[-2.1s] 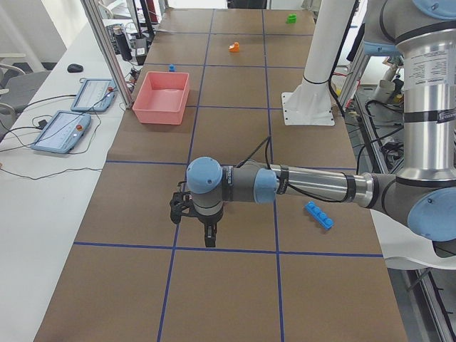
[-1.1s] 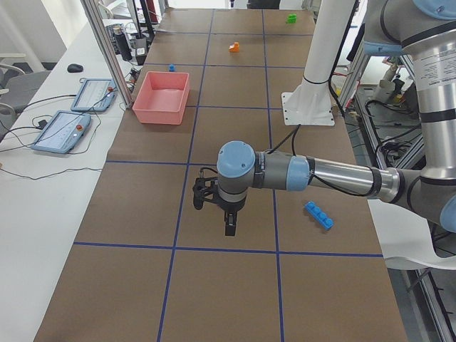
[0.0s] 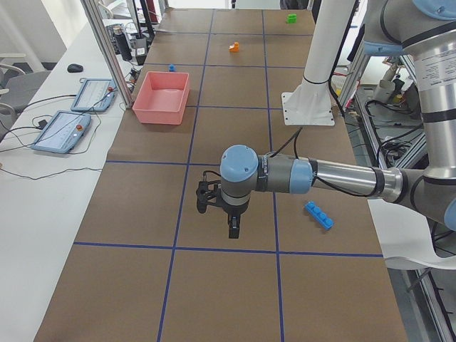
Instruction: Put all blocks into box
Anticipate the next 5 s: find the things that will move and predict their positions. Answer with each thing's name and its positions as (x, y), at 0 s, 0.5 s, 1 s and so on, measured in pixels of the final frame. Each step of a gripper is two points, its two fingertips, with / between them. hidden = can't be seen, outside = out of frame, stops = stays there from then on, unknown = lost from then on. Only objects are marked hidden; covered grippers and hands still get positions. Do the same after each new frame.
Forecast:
orange block: (234, 48) (234, 48) (234, 48) (234, 48) (234, 48) (234, 48) (231, 48) (214, 49) (181, 61) (167, 70) (166, 87)
robot's left gripper: (233, 234)/(233, 208) (231, 221)/(233, 195) (222, 207)/(229, 184) (216, 196)/(223, 173) (214, 195)/(221, 173) (214, 195)/(221, 173) (210, 189)/(217, 168) (205, 181)/(217, 165) (200, 179)/(220, 170) (199, 179)/(220, 171) (207, 181)/(227, 176)
robot's right gripper: (233, 8)/(232, 3) (233, 10)/(232, 6) (232, 18)/(231, 13) (231, 37)/(232, 32) (232, 48)/(233, 42) (233, 50)/(234, 43) (234, 49)/(234, 46) (215, 50)/(215, 47) (182, 62)/(185, 59) (162, 76)/(166, 73) (163, 83)/(167, 80)

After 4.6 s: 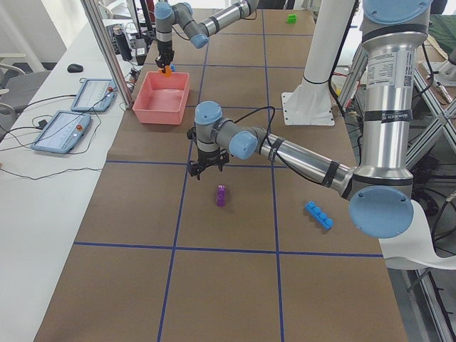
orange block: (165, 71) (166, 88) (166, 100) stops
purple block: (221, 195) (221, 195) (221, 195) (221, 195) (221, 193) (218, 178) (215, 162) (200, 141) (177, 117) (155, 93) (155, 97)
robot's left gripper: (200, 179)/(220, 172) (207, 182)/(228, 177) (208, 193)/(228, 190) (210, 201)/(230, 198) (211, 200)/(230, 197) (217, 197)/(224, 195) (215, 174)/(222, 171) (195, 134)/(200, 129) (171, 102)/(174, 97) (155, 94)/(157, 89) (156, 96)/(158, 92)
robot's right gripper: (162, 77)/(165, 74) (163, 83)/(167, 80) (158, 79)/(167, 72) (158, 72)/(167, 66) (159, 68)/(168, 62) (161, 67)/(169, 60) (161, 61)/(169, 54) (166, 62)/(173, 54) (170, 65)/(176, 57) (172, 69)/(178, 62) (173, 73)/(178, 65)

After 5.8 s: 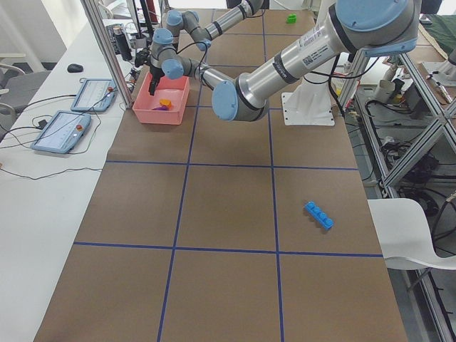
small blue block: hidden hidden (162, 73) (169, 80) (176, 88) (179, 90) stops
long blue block: (318, 215) (318, 215) (318, 215) (318, 215) (318, 215) (318, 215) (318, 215) (318, 215) (318, 215) (318, 214) (317, 204)
robot's left gripper: (152, 96)/(158, 84) (158, 106)/(164, 94) (178, 130)/(186, 117) (210, 160)/(218, 146) (247, 189)/(256, 174) (273, 202)/(285, 188) (290, 207)/(305, 196) (303, 210)/(317, 199) (310, 216)/(324, 205) (314, 219)/(322, 213) (317, 211)/(321, 206)
robot's right gripper: (170, 70)/(172, 67) (157, 60)/(159, 57) (161, 77)/(165, 74) (165, 86)/(172, 80) (167, 80)/(175, 74) (167, 74)/(175, 69) (165, 65)/(173, 59) (169, 60)/(176, 54) (170, 60)/(177, 54) (170, 60)/(177, 54) (169, 56)/(176, 51)

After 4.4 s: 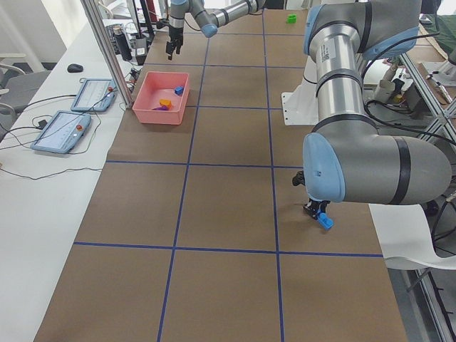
long blue block: (318, 215) (317, 206) (297, 187) (267, 161) (236, 136) (209, 114) (183, 92) (169, 88) (156, 85) (154, 90) (157, 98)
green block: (291, 19) (291, 19) (291, 19) (291, 19) (291, 19) (291, 19) (291, 19) (291, 19) (291, 19) (284, 19) (274, 20)
robot's left gripper: (313, 218)/(323, 211) (317, 214)/(322, 209) (301, 193)/(305, 187) (269, 168)/(272, 162) (235, 141)/(238, 136) (206, 116)/(209, 112) (181, 96)/(184, 91) (161, 89)/(164, 84) (151, 89)/(154, 85) (149, 90)/(154, 80) (146, 85)/(153, 73)
robot's right gripper: (170, 60)/(177, 54) (169, 58)/(176, 52) (175, 45)/(181, 40) (198, 31)/(201, 25) (227, 20)/(228, 14) (255, 19)/(254, 13) (276, 18)/(274, 13) (287, 19)/(284, 14) (292, 19)/(290, 14) (294, 19)/(291, 14) (292, 20)/(291, 18)

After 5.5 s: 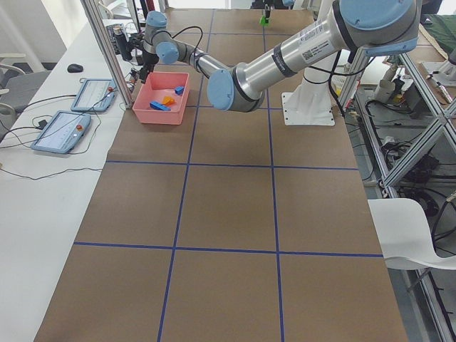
green block: (264, 21) (216, 25) (191, 41) (179, 65) (169, 85) (173, 87) (177, 89) (181, 90) stops
robot's left gripper: (143, 85)/(151, 74) (142, 114)/(153, 102) (143, 156)/(155, 142) (153, 184)/(164, 168) (169, 187)/(180, 169) (169, 206)/(180, 186) (173, 225)/(184, 203) (179, 234)/(190, 211) (181, 236)/(191, 212) (191, 235)/(198, 211) (193, 237)/(200, 211)
robot's right gripper: (263, 23)/(263, 21) (217, 27)/(218, 25) (183, 37)/(185, 35) (168, 70)/(170, 67) (165, 78)/(170, 73) (170, 51)/(176, 46) (194, 25)/(197, 21) (218, 13)/(218, 7) (226, 6)/(226, 0) (230, 3)/outside (230, 3)/outside

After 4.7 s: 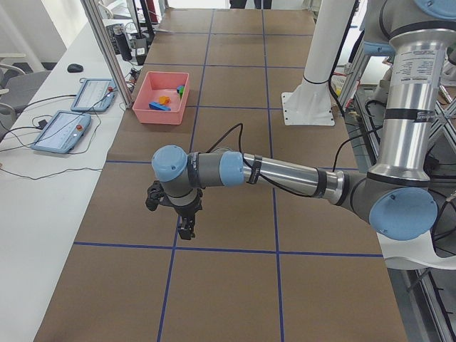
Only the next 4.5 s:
robot's left gripper: (192, 236)/(199, 211) (194, 237)/(199, 211) (193, 237)/(197, 211) (190, 248)/(194, 222) (187, 248)/(192, 222) (185, 242)/(191, 216) stops

